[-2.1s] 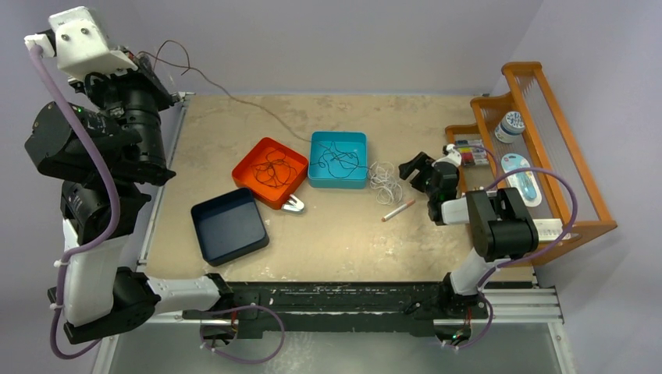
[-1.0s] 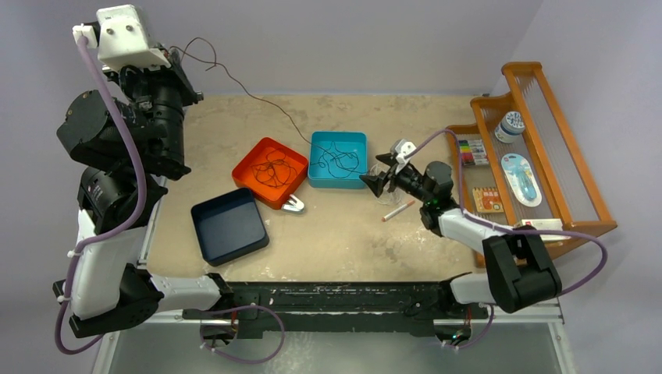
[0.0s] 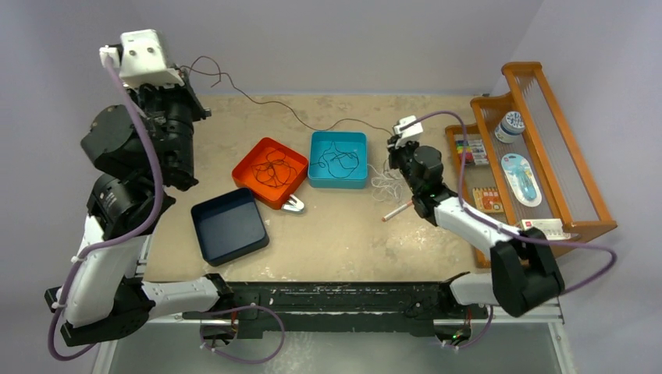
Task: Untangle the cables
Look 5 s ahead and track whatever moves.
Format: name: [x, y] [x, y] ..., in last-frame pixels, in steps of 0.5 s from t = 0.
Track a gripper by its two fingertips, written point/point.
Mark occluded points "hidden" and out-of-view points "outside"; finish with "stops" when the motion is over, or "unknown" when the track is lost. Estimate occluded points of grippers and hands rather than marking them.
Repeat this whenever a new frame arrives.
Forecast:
thin brown cable: [271, 102] [321, 122] [360, 138] [375, 148] [362, 147] [342, 141] [321, 135] [305, 131] [294, 129] [276, 135] [264, 156]
thick white cable: [386, 182] [404, 167] [397, 182] [395, 187] [396, 186] [396, 186] [396, 186] [396, 186] [396, 186] [396, 186] hidden
thin white cable: [386, 185] [403, 172] [399, 185] [398, 190] [398, 189] [398, 189] [398, 189] [398, 189] [398, 189] [398, 189] hidden
robot's left gripper: [181, 67]/[183, 67] [229, 85]/[231, 84] [286, 98]/[288, 98] [322, 131]/[324, 132] [287, 126]/[288, 126] [256, 145]/[257, 145] [250, 159]/[251, 159] [256, 169]/[259, 168] [250, 163]/[259, 157] [213, 150]/[224, 141] [182, 153]/[195, 143]
robot's right gripper: [388, 140]/[388, 140] [420, 119]/[420, 119] [424, 114]/[424, 114] [422, 117]/[422, 117] [385, 118]/[385, 118] [361, 118]/[361, 118] [340, 121]/[340, 121] [304, 111]/[304, 111] [286, 105]/[286, 105] [264, 114]/[264, 114] [254, 143]/[254, 143]

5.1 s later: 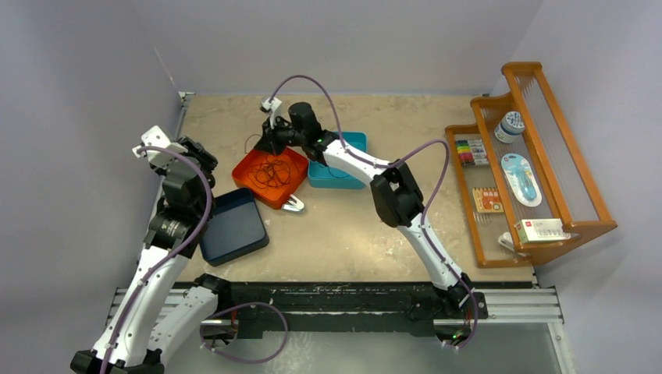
thin brown cable: [263, 159] [266, 166] [270, 169] [280, 163] [300, 152] [307, 148] stops
orange tray: [270, 172] [270, 172] [270, 171] [280, 165] [299, 153] [306, 149] stops
teal tray: [338, 159] [338, 159] [338, 159] [346, 159] [363, 157] [369, 157] stops
coiled dark brown cable: [273, 169] [273, 169] [273, 170] [281, 166] [300, 154] [307, 150] stops
thin black cable: [338, 161] [338, 161] [338, 161] [346, 161] [362, 160] [368, 159] stops
robot's right gripper: [255, 147]/[255, 147] [263, 152]/[263, 152] [271, 157]/[271, 157] [281, 159]/[282, 158] [309, 145]/[313, 142] [305, 137]/[317, 129] [302, 132]/[314, 123] [307, 149]/[314, 143] [310, 155]/[312, 153] [301, 147]/[304, 145] [304, 135]/[313, 127]

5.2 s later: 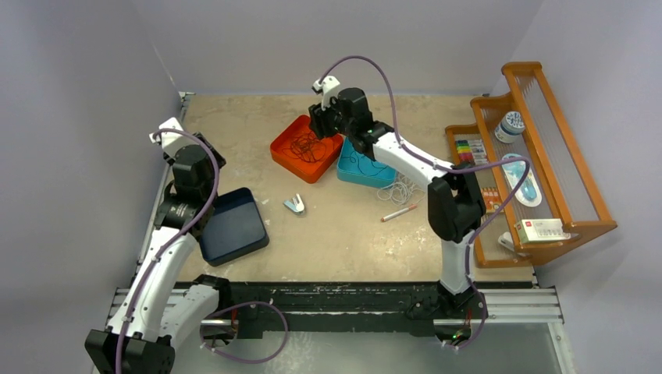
dark blue tray: [230, 226] [230, 226] [230, 226] [239, 220] [254, 211] [268, 201] stops
thick white cable: [398, 190] [398, 190] [398, 190] [398, 190] [398, 190] [398, 190] [398, 192] [403, 188] [408, 184] [420, 179] [398, 182]
thin white cable: [398, 192] [398, 192] [398, 192] [398, 192] [398, 192] [398, 192] [398, 193] [403, 191] [408, 189] [418, 188] [397, 200]
robot's left gripper: [196, 155]/[210, 147] [217, 174]/[233, 164] [243, 202]/[257, 192] [274, 190]/[288, 183] [289, 171]/[301, 165] [270, 159]/[285, 153] [269, 161]/[284, 154] [269, 161]/[284, 154] [270, 160]/[284, 154] [273, 155]/[289, 149] [279, 144]/[296, 141]
robot's right gripper: [310, 125]/[321, 118] [328, 141]/[340, 135] [334, 140]/[347, 134] [341, 145]/[354, 139] [356, 148]/[372, 145] [399, 166]/[415, 168] [399, 182]/[408, 183] [403, 186]/[403, 186] [415, 165]/[415, 165] [437, 142]/[437, 142] [403, 141]/[403, 141]

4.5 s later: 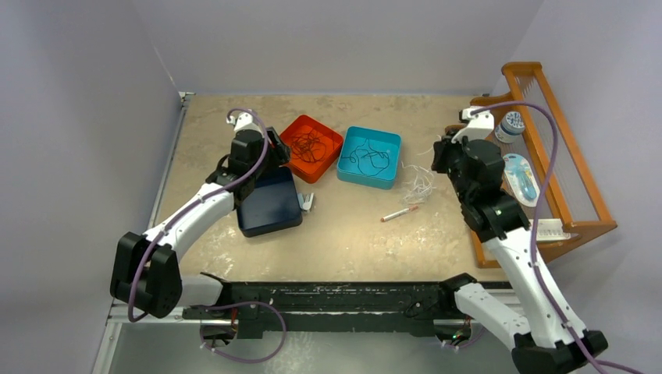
thick white cable: [420, 179] [398, 182] [370, 183] [357, 183] [356, 184] [356, 184] [356, 180] [354, 171] [351, 170] [349, 167] [346, 164]
thin white cable: [418, 188] [397, 200] [367, 200] [355, 200] [355, 199] [355, 199] [355, 199] [354, 198] [352, 197] [348, 194] [345, 191]
robot's left gripper: [272, 155]/[289, 149] [279, 144]/[296, 141] [291, 137]/[308, 139] [320, 156]/[337, 165] [331, 161]/[347, 171] [340, 154]/[352, 162] [348, 158]/[349, 158] [344, 148]/[345, 149] [343, 147]/[344, 148] [342, 141]/[343, 141] [346, 139]/[347, 140]
robot's right gripper: [436, 142]/[436, 142] [404, 140]/[404, 140] [363, 142]/[363, 142] [351, 141]/[351, 141] [347, 143]/[347, 143] [347, 145]/[347, 145] [350, 147]/[350, 147] [360, 166]/[372, 157] [354, 161]/[370, 145] [342, 165]/[361, 142] [336, 158]/[355, 136]

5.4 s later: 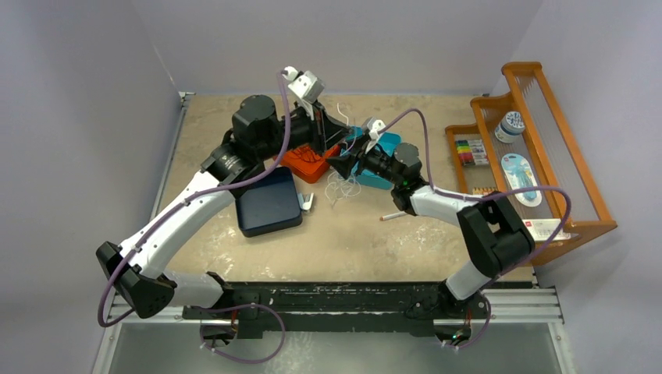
thick white cable: [343, 161] [346, 165] [348, 164] [347, 154] [344, 137] [338, 121] [329, 109] [318, 99] [311, 101] [308, 107] [305, 108]
thin white cable: [341, 188] [347, 199] [348, 201] [346, 196] [347, 193] [349, 192] [349, 192] [349, 194] [349, 196] [346, 200] [343, 202]
robot's left gripper: [352, 129]/[353, 130] [345, 102]/[347, 103] [341, 85]/[342, 86] [325, 44]/[327, 45] [313, 29]/[314, 30] [287, 13]/[289, 14] outside outside outside outside outside
robot's right gripper: [326, 158]/[337, 144] [332, 177]/[334, 174] [343, 200]/[347, 198] [350, 209]/[355, 207] [356, 210]/[356, 210] [359, 206]/[359, 206] [361, 212]/[361, 212] [365, 223]/[365, 223] [367, 208]/[370, 207] [368, 203]/[385, 194] [347, 181]/[364, 168]

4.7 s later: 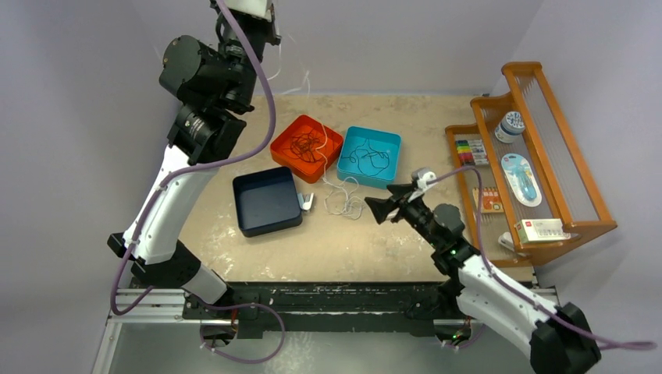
thick white cable: [306, 108] [304, 108] [299, 105] [295, 111] [300, 129] [308, 153] [303, 164] [297, 173] [293, 174] [292, 171] [294, 167]
thin white cable: [344, 202] [342, 202] [342, 200] [343, 188] [353, 186] [367, 205] stops
robot's left gripper: outside outside outside [234, 14]/[236, 14] [239, 81]/[241, 81] [249, 125]/[251, 125] [258, 150]/[260, 150] [251, 165]/[252, 165] [256, 175]/[257, 175] [256, 173]/[257, 173] [258, 179]/[260, 178]
robot's right gripper: [365, 197]/[384, 186] [331, 172]/[345, 160] [316, 163]/[320, 158] [337, 131]/[337, 131] [354, 126]/[354, 126] [356, 140]/[356, 140] [340, 140]/[340, 140] [323, 153]/[323, 153] [313, 146]/[313, 146] [311, 145]/[311, 145] [321, 136]/[321, 136]

